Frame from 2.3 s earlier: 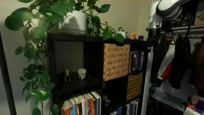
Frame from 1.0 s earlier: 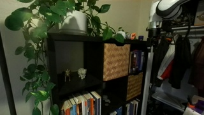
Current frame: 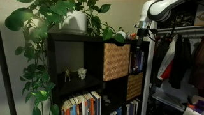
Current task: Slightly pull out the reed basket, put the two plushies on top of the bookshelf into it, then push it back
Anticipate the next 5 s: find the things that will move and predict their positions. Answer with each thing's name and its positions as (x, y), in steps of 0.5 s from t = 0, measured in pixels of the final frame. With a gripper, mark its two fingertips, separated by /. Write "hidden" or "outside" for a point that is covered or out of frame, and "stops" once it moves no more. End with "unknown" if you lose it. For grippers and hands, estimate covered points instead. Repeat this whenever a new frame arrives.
woven reed basket: (116, 61) (116, 61) (116, 61) (116, 61) (116, 61) (116, 61) (116, 61) (117, 62) (118, 62) (120, 63) (120, 63)
gripper: (138, 49)/(137, 51) (136, 47)/(135, 50) (129, 44)/(129, 47) (123, 45)/(123, 49) (119, 46)/(119, 50) (118, 44)/(118, 49) (118, 46)/(118, 52) (118, 47)/(118, 52) (123, 48)/(124, 52) (127, 48)/(130, 52) (128, 43)/(129, 47)

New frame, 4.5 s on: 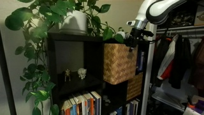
orange plushie with striped legs: (131, 36) (131, 36) (131, 36) (131, 36) (131, 36) (131, 36) (133, 36) (133, 36) (131, 40) (129, 44) hidden
gripper: (127, 48)/(130, 52) (128, 43)/(129, 46) (131, 36)/(130, 39) (132, 31)/(130, 35) (130, 34)/(127, 38) (129, 36)/(127, 38) (131, 36)/(130, 37) (131, 37)/(130, 38) (127, 41)/(127, 42) (126, 44)/(126, 46) (126, 39)/(127, 43)

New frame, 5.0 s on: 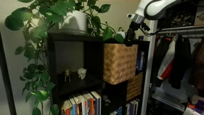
white round plushie: (121, 35) (121, 35) (121, 35) (120, 35) (120, 35) (122, 34) (127, 35) (130, 39) (130, 42) (129, 44) (129, 45)
gripper: (126, 39)/(127, 43) (127, 29)/(127, 34) (127, 30)/(125, 34) (123, 33)/(121, 37) (121, 35)/(120, 38) (122, 35)/(122, 36) (129, 35)/(128, 36) (132, 39)/(132, 40) (131, 43)/(131, 43) (130, 44)/(130, 46) (130, 41)/(131, 44)

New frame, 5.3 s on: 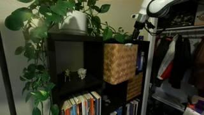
woven reed basket: (120, 63) (120, 63) (120, 63) (120, 63) (119, 63) (118, 62) (117, 62) stops
white round plushie: (129, 46) (129, 46) (129, 46) (129, 46) (128, 46) (125, 46) (121, 45) (120, 45) stops
gripper: (132, 39)/(133, 42) (135, 41)/(134, 42) (136, 45)/(134, 45) (133, 49)/(133, 49) (130, 50)/(130, 50) (127, 50)/(127, 50) (124, 50)/(123, 50) (122, 50)/(122, 50) (125, 52)/(123, 52) (134, 49)/(131, 50) (138, 45)/(134, 46)

